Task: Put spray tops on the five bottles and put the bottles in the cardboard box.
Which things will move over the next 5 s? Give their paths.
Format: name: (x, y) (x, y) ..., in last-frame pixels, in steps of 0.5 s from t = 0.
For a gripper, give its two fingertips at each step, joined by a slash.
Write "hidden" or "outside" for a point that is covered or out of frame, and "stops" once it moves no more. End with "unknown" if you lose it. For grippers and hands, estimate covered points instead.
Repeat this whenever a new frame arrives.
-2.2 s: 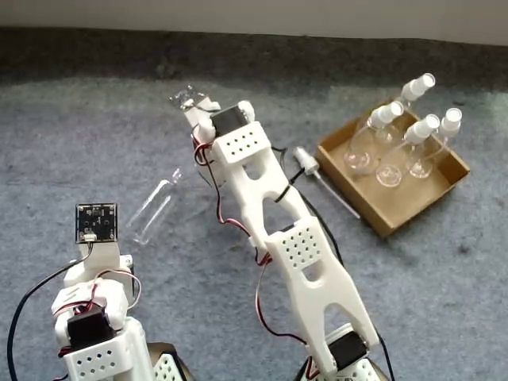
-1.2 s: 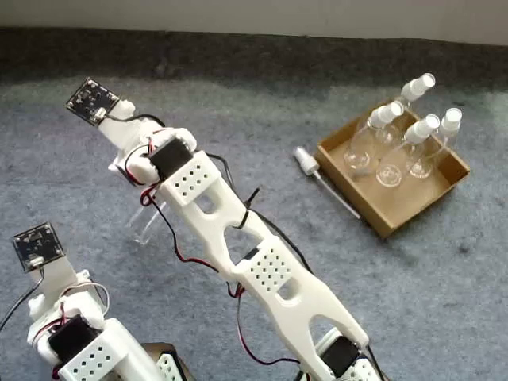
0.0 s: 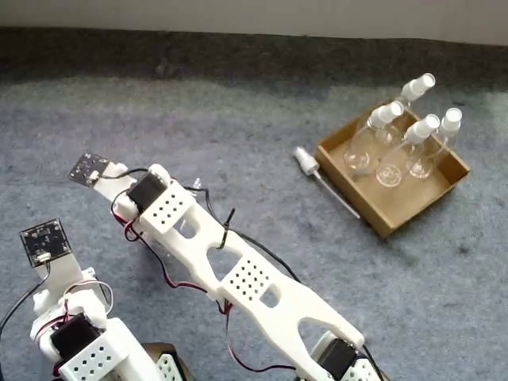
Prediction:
clear plastic bottle: (174, 220) (185, 225) (187, 227) (188, 227) (189, 227) (189, 227) (177, 221) (157, 212) stops
right gripper: (165, 230)/(183, 208) (178, 228)/(195, 209) (181, 227)/(198, 210) (182, 226)/(199, 209) (185, 224)/(200, 209) (187, 223)/(202, 208) (192, 207)/(207, 193) (197, 181)/(214, 167) (217, 157)/(239, 151) (182, 167)/(206, 169) (155, 179)/(178, 189)

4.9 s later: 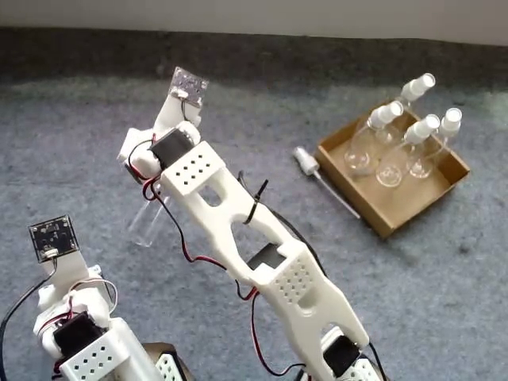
clear plastic bottle: (154, 211) (154, 211) (153, 208) (178, 194) (226, 167) (228, 162) (237, 163) (262, 198) (282, 246) (280, 261) (285, 255)
right gripper: (155, 176)/(179, 186) (155, 188)/(178, 202) (155, 187)/(175, 200) (175, 175)/(194, 184) (214, 154)/(236, 155) (216, 148)/(237, 147) (223, 147)/(246, 143) (245, 180)/(269, 174) (265, 231)/(288, 223) (264, 249)/(286, 241) (264, 239)/(289, 230)

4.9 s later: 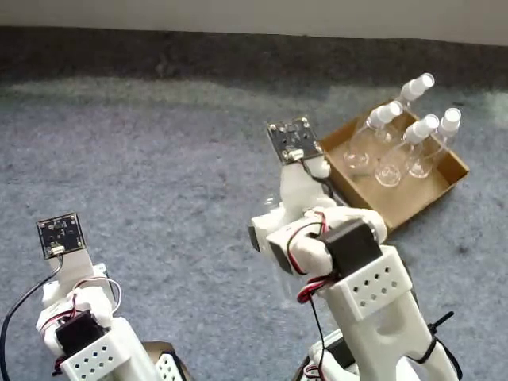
right gripper: (268, 240)/(291, 233) (250, 236)/(282, 221) (249, 250)/(283, 228) (256, 256)/(288, 235) (265, 261)/(293, 243) (276, 266)/(298, 252) (282, 273)/(300, 255) (293, 280)/(311, 263) (297, 284)/(314, 265) stops

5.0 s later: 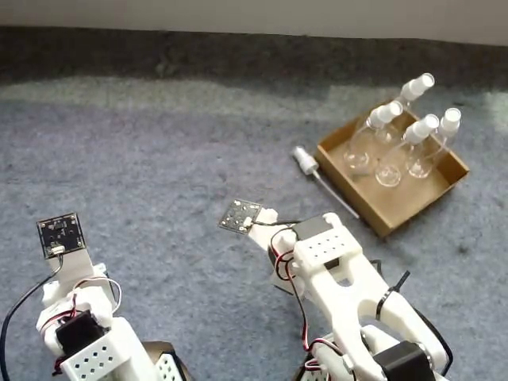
clear plastic bottle: hidden hidden (317, 258) (322, 254) (325, 251) (324, 251) (323, 252) (323, 252) (323, 253) (323, 253) (329, 252)
left gripper: (83, 271)/(91, 269) (83, 271)/(91, 269) (100, 264)/(108, 264) (96, 253)/(104, 254) (97, 246)/(104, 248) (103, 244)/(111, 246) (114, 241)/(122, 244) (114, 234)/(122, 237) (131, 227)/(139, 231) (153, 225)/(160, 231) (180, 218)/(187, 223)
right gripper: (298, 287)/(314, 267) (296, 258)/(314, 240) (284, 248)/(314, 222) (286, 237)/(321, 217) (290, 232)/(326, 217) (289, 232)/(324, 218) (288, 233)/(324, 219) (288, 233)/(324, 219) (289, 235)/(324, 221) (289, 236)/(324, 221) (296, 233)/(331, 221)

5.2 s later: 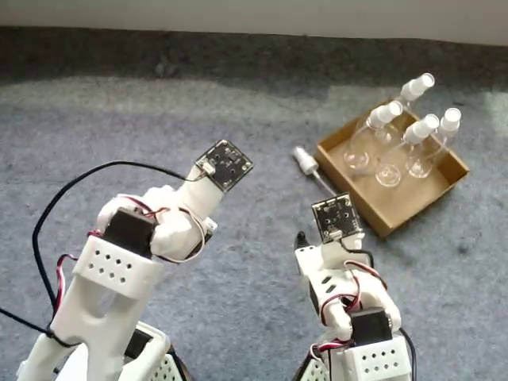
clear plastic bottle: (333, 252) (339, 251) (344, 249) (344, 249) (344, 249) (344, 249) (344, 249) (344, 249) (344, 249) (344, 249) (348, 249)
left gripper: (193, 214)/(199, 218) (228, 202)/(234, 207) (249, 187)/(255, 192) (252, 181)/(259, 185) (250, 180)/(257, 184) (247, 180)/(255, 182) (245, 180)/(253, 183) (245, 182)/(252, 184) (244, 182)/(253, 184) (244, 183)/(253, 185) (248, 180)/(264, 180)
right gripper: (301, 232)/(337, 220) (307, 228)/(344, 218) (313, 226)/(349, 218) (313, 226)/(349, 218) (313, 226)/(349, 218) (313, 226)/(349, 218) (313, 226)/(349, 218) (313, 226)/(349, 218) (313, 226)/(349, 218) (313, 226)/(349, 218) (318, 226)/(355, 219)

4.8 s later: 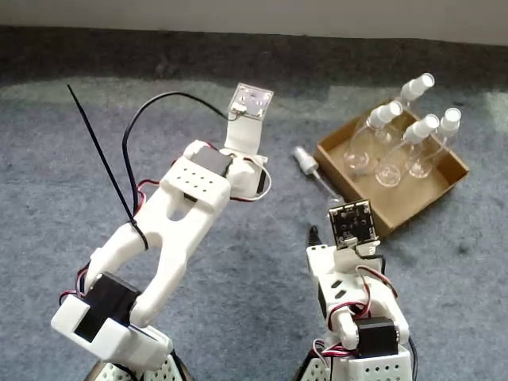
clear plastic bottle: (344, 249) (355, 249) (366, 249) (368, 249) (368, 249) (368, 249) (368, 249) (368, 249) (368, 249) (344, 249) (315, 245)
white spray top with tube: (321, 176) (321, 176) (321, 176) (315, 182) (307, 184) (306, 183) (296, 185) (280, 188) (264, 176) (257, 166) (237, 173)
left gripper: (244, 184)/(253, 186) (255, 174)/(281, 172) (265, 165)/(309, 158) (268, 166)/(312, 166) (256, 159)/(300, 159) (261, 164)/(303, 161) (267, 171)/(298, 169) (270, 178)/(287, 178) (258, 168)/(273, 169) (251, 142)/(266, 143) (230, 142)/(246, 143)
right gripper: (313, 226)/(349, 218) (327, 225)/(363, 219) (341, 223)/(377, 220) (344, 223)/(380, 221) (344, 223)/(380, 221) (344, 223)/(380, 221) (344, 223)/(380, 221) (344, 223)/(380, 221) (344, 223)/(380, 221) (313, 224)/(349, 215) (280, 223)/(317, 206)

